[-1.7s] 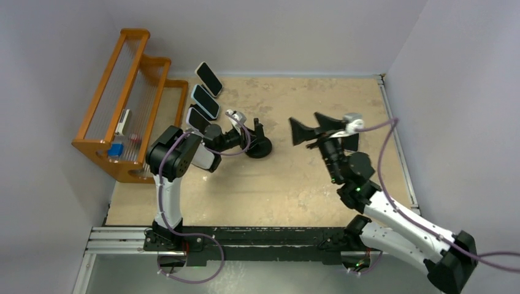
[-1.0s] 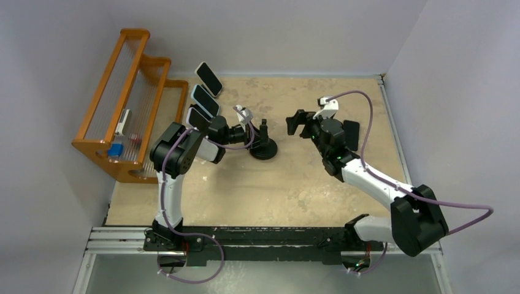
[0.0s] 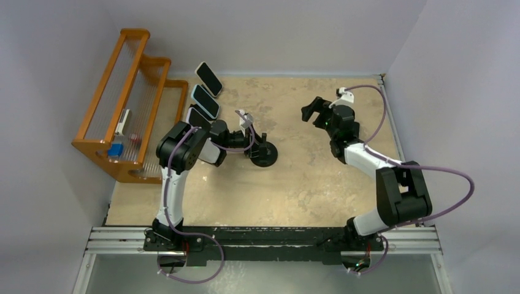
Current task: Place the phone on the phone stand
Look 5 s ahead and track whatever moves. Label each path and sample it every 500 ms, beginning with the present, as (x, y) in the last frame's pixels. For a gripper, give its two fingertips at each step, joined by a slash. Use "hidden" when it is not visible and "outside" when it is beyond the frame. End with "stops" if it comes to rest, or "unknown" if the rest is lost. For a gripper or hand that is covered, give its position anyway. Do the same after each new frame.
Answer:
black round-base phone stand: (263, 151) (264, 149) (265, 147) (267, 150) (268, 151) (268, 152) (269, 151) (271, 151) stops
robot's left gripper: (270, 146)/(271, 151) (271, 144)/(271, 146) (271, 146)/(271, 148) (274, 152)/(274, 154) (274, 150)/(274, 152) (275, 151)/(275, 153) (276, 150)/(276, 152) (277, 150)/(277, 152) (277, 150)/(277, 152) (278, 149)/(278, 151) (282, 152)/(281, 154)
robot's right gripper: (303, 108)/(322, 114) (291, 104)/(309, 105) (286, 104)/(304, 104) (285, 111)/(304, 108) (296, 122)/(312, 119) (289, 131)/(302, 129) (275, 132)/(282, 128) (270, 134)/(278, 127) (270, 134)/(276, 129) (271, 129)/(273, 128) (267, 128)/(274, 121)

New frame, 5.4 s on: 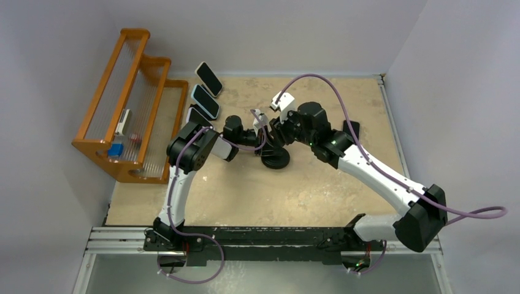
black round-base phone stand: (275, 151) (275, 151) (275, 151) (275, 151) (277, 151) (280, 150) (281, 149) (283, 149) (284, 150) (284, 154) (283, 159)
robot's left gripper: (282, 152)/(282, 154) (282, 153)/(282, 155) (282, 153)/(282, 155) (282, 153)/(281, 155) (284, 155)/(284, 157) (286, 154)/(285, 156) (287, 154)/(287, 156) (289, 153)/(289, 156) (290, 154)/(290, 156) (290, 156)/(290, 158) (288, 163)/(287, 165)
robot's right gripper: (271, 132)/(278, 124) (270, 137)/(278, 129) (272, 139)/(278, 133) (273, 136)/(277, 131) (276, 132)/(279, 129) (282, 127)/(285, 124) (288, 123)/(291, 121) (293, 121)/(295, 119) (292, 123)/(294, 122) (294, 124)/(296, 122) (321, 100)/(322, 100)

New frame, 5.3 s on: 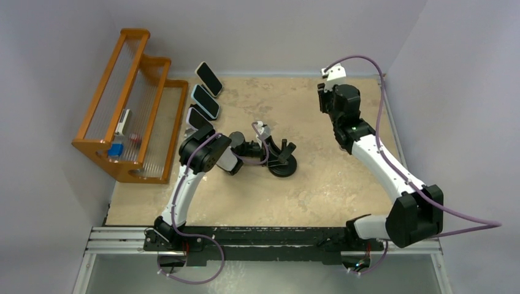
black round-base phone stand: (283, 162) (284, 162) (284, 162) (284, 162) (286, 161) (285, 161) (281, 162) (281, 157) (276, 148) (274, 146) (275, 141)
robot's left gripper: (287, 164)/(287, 166) (287, 162)/(288, 164) (287, 160)/(288, 163) (287, 160)/(288, 163) (289, 160)/(290, 163) (290, 163)/(289, 165) (287, 165)/(286, 167) (286, 161)/(286, 163) (279, 144)/(280, 147) (272, 138)/(278, 144) (274, 137)/(277, 139)
robot's right gripper: (323, 94)/(330, 92) (287, 124)/(302, 127) (285, 145)/(302, 153) (285, 148)/(297, 153) (289, 142)/(295, 143) (289, 142)/(296, 139) (283, 144)/(290, 140) (309, 86)/(339, 83) (336, 113)/(359, 119) (349, 122)/(371, 130) (338, 130)/(360, 135)

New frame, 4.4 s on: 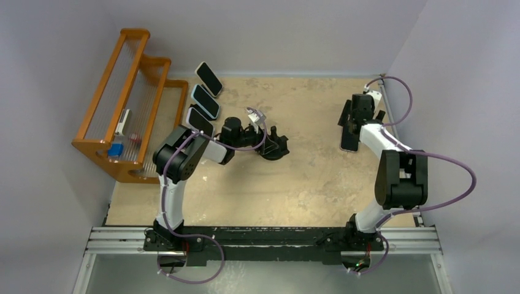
black phone with pink edge: (350, 136) (350, 136) (350, 136) (350, 135) (350, 134) (351, 135) (352, 135) (347, 137) (327, 146) (304, 165) (298, 170)
robot's left gripper: (272, 138)/(278, 145) (273, 139)/(277, 141) (278, 136)/(278, 138) (275, 138)/(277, 144) (272, 135)/(277, 141) (275, 131)/(279, 137) (269, 131)/(276, 139) (261, 146)/(270, 152) (270, 171)/(279, 177) (275, 171)/(286, 176) (292, 178)/(299, 182)
robot's right gripper: (348, 122)/(370, 129) (339, 129)/(360, 134) (342, 131)/(363, 136) (341, 132)/(362, 137) (345, 124)/(348, 124) (338, 130)/(359, 137) (344, 131)/(364, 138) (345, 132)/(361, 137) (308, 145)/(324, 147) (294, 165)/(309, 171) (290, 166)/(303, 173)

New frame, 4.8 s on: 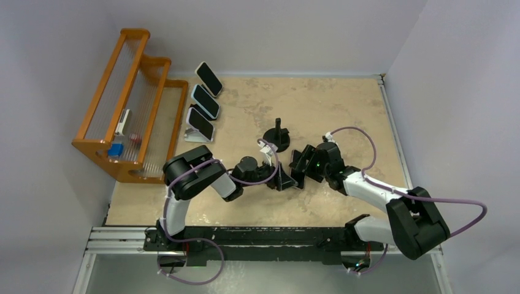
black phone with pink edge: (298, 170) (297, 169) (296, 169) (282, 171) (278, 163) (276, 156) (273, 155) (285, 144) (300, 131) (298, 134) (295, 135)
robot's left gripper: (289, 178)/(297, 183) (297, 180)/(298, 180) (289, 179)/(290, 180) (274, 188)/(275, 190) (268, 168)/(268, 170) (264, 164)/(264, 166) (261, 162)/(261, 164) (260, 164)/(260, 167) (257, 149)/(258, 159) (268, 126)/(272, 140) (281, 120)/(285, 132)
robot's right gripper: (291, 165)/(304, 172) (291, 164)/(305, 171) (293, 148)/(312, 151) (304, 127)/(327, 115) (282, 144)/(292, 120) (274, 149)/(282, 132) (272, 158)/(278, 146) (271, 157)/(272, 156) (303, 133)/(305, 132) (301, 137)/(302, 136) (298, 139)/(299, 137)

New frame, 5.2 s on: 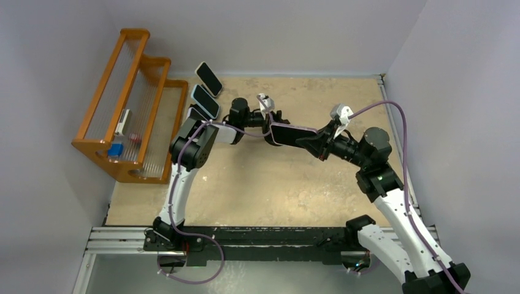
black phone with pink edge: (294, 136) (281, 136) (275, 132) (263, 136) (260, 138) (257, 136) (258, 129) (259, 125) (258, 125) (257, 133) (257, 137)
black round-base phone stand: (277, 131) (259, 132) stops
robot's left gripper: (286, 124)/(286, 126) (269, 126)/(269, 129) (268, 126)/(267, 129) (268, 126)/(267, 128) (268, 126)/(268, 128) (268, 126)/(268, 128) (268, 126)/(267, 128) (268, 125)/(267, 128) (268, 125)/(267, 128) (267, 126)/(266, 129) (266, 130)/(265, 133)
robot's right gripper: (297, 138)/(298, 137) (284, 138)/(285, 136) (279, 134)/(280, 132) (264, 138)/(265, 137) (264, 137)/(264, 135) (261, 137)/(261, 135) (261, 130)/(262, 128) (260, 126)/(260, 124) (262, 127)/(262, 125) (261, 135)/(262, 133) (261, 141)/(261, 139)

